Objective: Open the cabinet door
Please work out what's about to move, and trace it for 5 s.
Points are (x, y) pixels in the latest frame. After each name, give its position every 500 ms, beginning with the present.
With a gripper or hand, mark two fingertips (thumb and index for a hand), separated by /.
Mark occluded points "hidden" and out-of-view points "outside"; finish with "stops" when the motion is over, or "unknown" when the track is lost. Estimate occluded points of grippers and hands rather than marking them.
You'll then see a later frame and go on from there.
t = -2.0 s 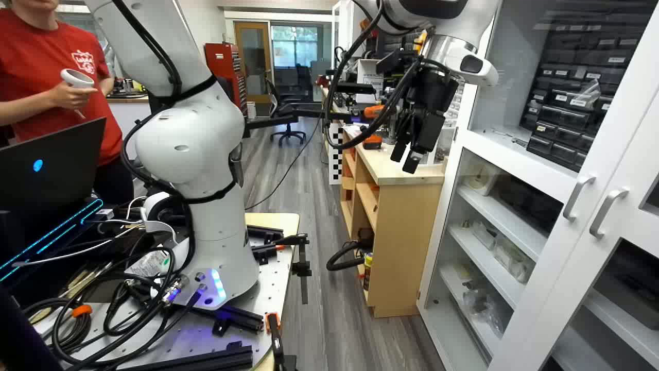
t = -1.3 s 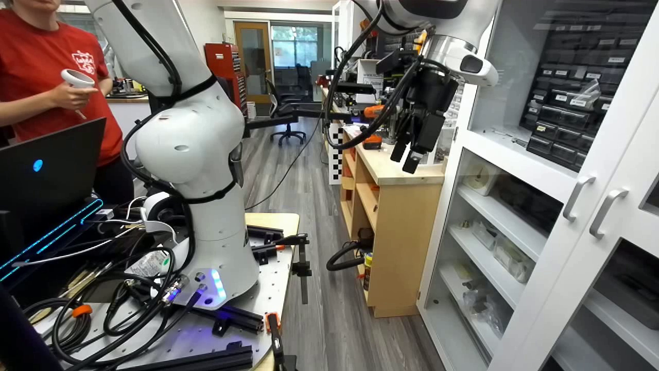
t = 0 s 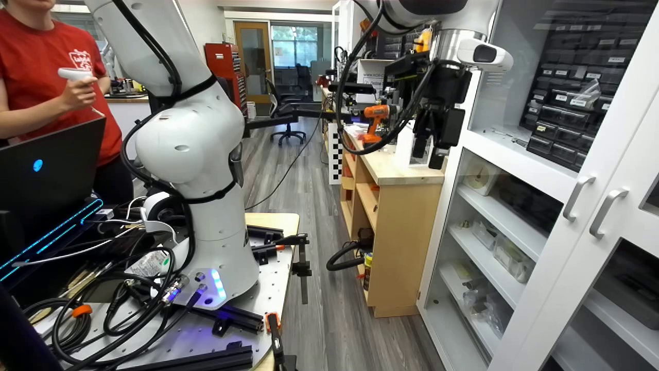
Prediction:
human hand holding controller: (80, 75)/(97, 79) (94, 93)/(109, 93) (90, 81)/(107, 82) (70, 66)/(88, 70) (90, 75)/(107, 78) (101, 79)/(119, 80) (98, 75)/(117, 79) (95, 71)/(114, 77) (99, 73)/(118, 79) (103, 77)/(120, 82) (104, 76)/(121, 81)
gripper: (436, 168)/(419, 158) (484, 164)/(461, 154) (516, 186)/(489, 171) (515, 188)/(489, 173) (517, 196)/(490, 181) (543, 202)/(511, 187) (579, 204)/(541, 189) (600, 205)/(559, 190) (602, 205)/(560, 190) (612, 209)/(569, 193) (624, 214)/(579, 197)

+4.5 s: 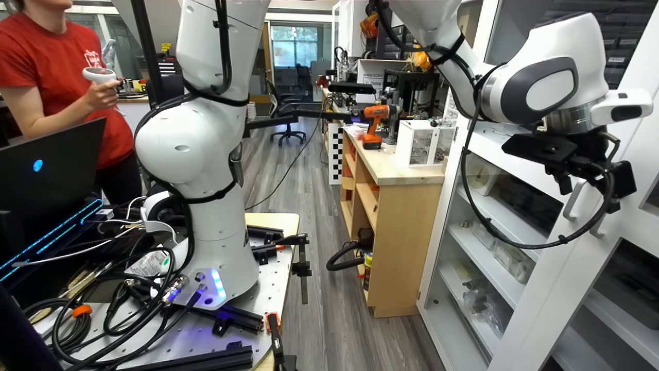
white glass-paneled cabinet door: (605, 260) (605, 260) (605, 260) (605, 260) (605, 260) (605, 260) (603, 258) (600, 251) (594, 242) (590, 233) (586, 226)
human hand holding controller: (103, 77)/(120, 82) (104, 76)/(121, 81) (105, 75)/(122, 80) (101, 73)/(120, 79) (76, 69)/(96, 73) (59, 71)/(78, 76) (35, 69)/(57, 76) (7, 71)/(25, 77) (0, 78)/(3, 88) outside outside
gripper: (613, 209)/(569, 193) (625, 214)/(580, 198) (626, 211)/(600, 202) (612, 206)/(605, 203) (612, 206)/(605, 203) (612, 206)/(604, 203) (606, 208)/(597, 204) (591, 210)/(583, 206) (576, 213)/(568, 209) (556, 218)/(549, 213) (533, 233)/(521, 225)

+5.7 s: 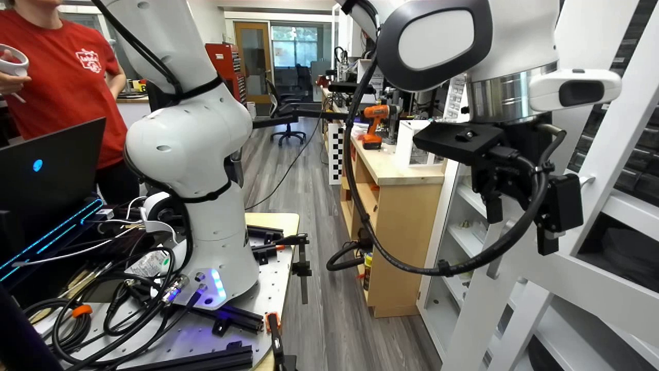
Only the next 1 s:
human hand holding controller: (8, 57)/(30, 78) (5, 38)/(20, 60) (2, 8)/(11, 21)
gripper: (548, 251)/(498, 223) (489, 213)/(460, 191) (475, 172)/(456, 158)

